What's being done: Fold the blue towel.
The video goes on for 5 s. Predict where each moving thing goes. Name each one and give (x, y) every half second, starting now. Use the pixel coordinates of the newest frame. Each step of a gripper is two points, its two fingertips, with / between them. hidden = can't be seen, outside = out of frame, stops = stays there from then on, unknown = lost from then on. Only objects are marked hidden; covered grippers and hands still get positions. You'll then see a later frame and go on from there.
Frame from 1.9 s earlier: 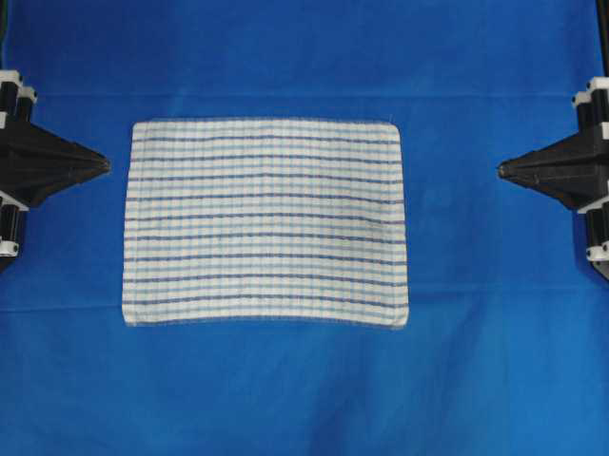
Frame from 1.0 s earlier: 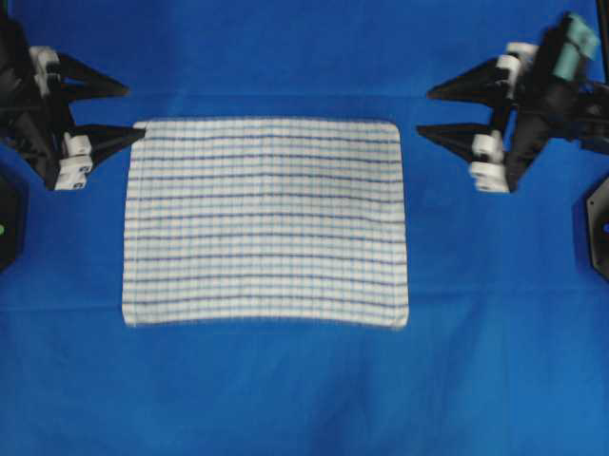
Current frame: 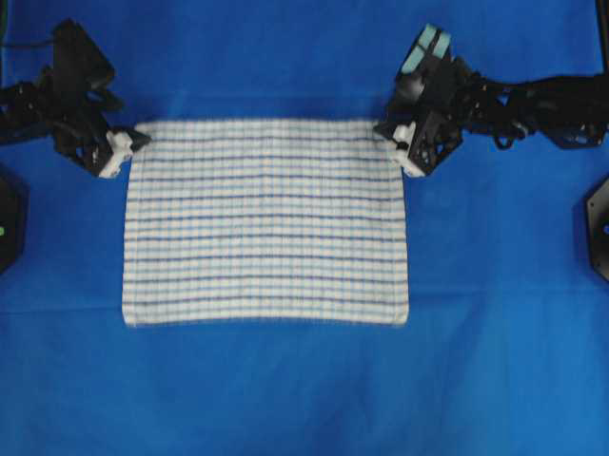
blue-striped white towel: (265, 221) (265, 219) (266, 218) (266, 235) (266, 252) (266, 267) stops
robot's left gripper: (122, 103)/(151, 142) (146, 130)/(148, 134) (149, 121)/(151, 126) (146, 138)/(147, 143) (135, 226)/(135, 231) (127, 276)/(126, 281) (131, 263)/(128, 298) (140, 208)/(142, 252) (136, 200)/(143, 241) (136, 213)/(140, 231) (136, 220)/(137, 225)
robot's right gripper: (377, 142)/(397, 105) (380, 132)/(388, 117) (380, 120)/(388, 104) (380, 140)/(387, 123) (395, 243)/(395, 222) (402, 288)/(401, 267) (396, 307)/(396, 252) (388, 236)/(397, 184) (391, 242)/(402, 194) (394, 235)/(401, 202) (394, 227)/(398, 209)

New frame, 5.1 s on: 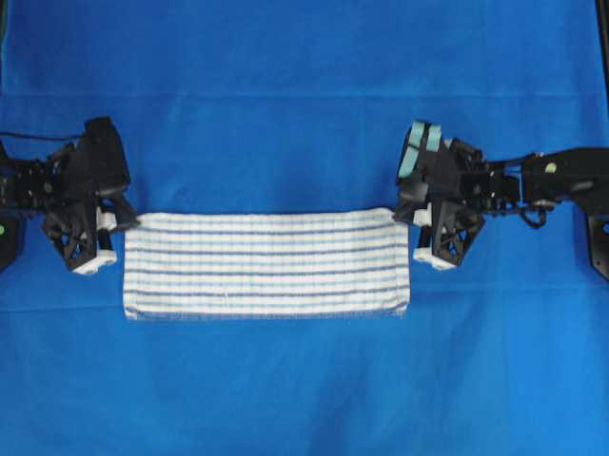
blue-striped white towel: (266, 264) (272, 233) (281, 202) (294, 172) (317, 151) (381, 161) (347, 179) (328, 179) (316, 182) (307, 184) (307, 184)
robot's left gripper: (137, 219)/(138, 223) (124, 204)/(125, 209) (154, 228)/(154, 233) (225, 277)/(225, 283) (295, 294)/(294, 301) (373, 303)/(372, 309) (313, 299)/(312, 305) (298, 300)/(297, 306) (295, 274)/(292, 324) (248, 196)/(244, 254) (181, 133)/(182, 194)
robot's right gripper: (395, 225)/(399, 207) (405, 208)/(409, 186) (392, 170)/(397, 149) (357, 53)/(367, 33) (327, 3)/outside (380, 20)/(390, 0) (333, 38)/(342, 19) (317, 38)/(325, 19) (309, 58)/(328, 3) (342, 72)/(359, 16) (402, 173)/(407, 112)

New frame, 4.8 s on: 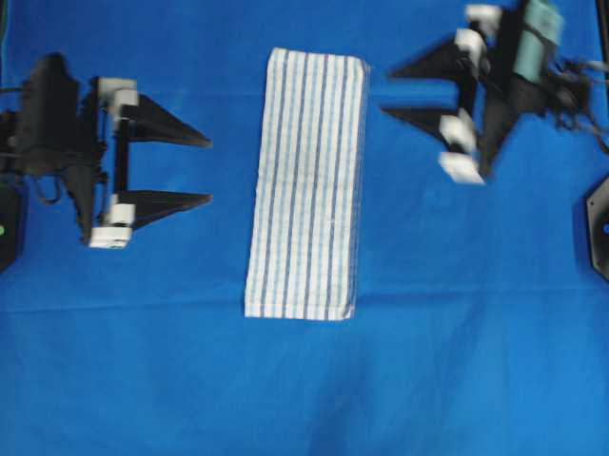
blue-striped white towel: (307, 184) (307, 184) (307, 184) (307, 184) (307, 183) (307, 181) (306, 171) (303, 155) (302, 169) (300, 200) (300, 213)
robot's left gripper: (209, 141)/(209, 202) (180, 133)/(181, 194) (221, 50)/(240, 113) (258, 28)/(285, 76) (271, 33)/(297, 75) (286, 61)/(289, 66) (278, 41)/(281, 46) (278, 23)/(280, 28) (272, 72)/(274, 77) (263, 180)/(263, 186) (262, 231)/(261, 236)
robot's right gripper: (377, 127)/(389, 68) (403, 177)/(408, 116) (385, 88)/(407, 29) (353, 79)/(377, 34) (353, 82)/(377, 40) (356, 75)/(364, 59) (352, 52)/(360, 36) (348, 36)/(357, 20) (344, 75)/(351, 56) (345, 191)/(347, 171) (348, 240)/(349, 218)

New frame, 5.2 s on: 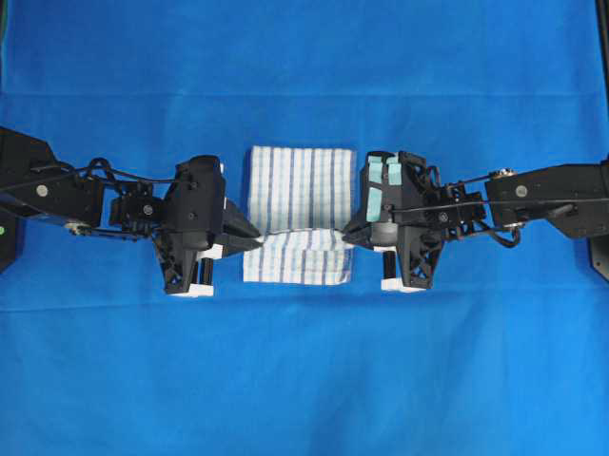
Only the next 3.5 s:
robot's left gripper: (261, 238)/(260, 244) (258, 240)/(258, 247) (252, 206)/(248, 269) (195, 169)/(185, 244) (105, 154)/(94, 232) (84, 155)/(78, 225) stops
robot's right gripper: (348, 246)/(348, 225) (338, 270)/(339, 219) (341, 255)/(343, 201) (388, 228)/(388, 165) (507, 213)/(504, 147) (524, 229)/(521, 169) stops

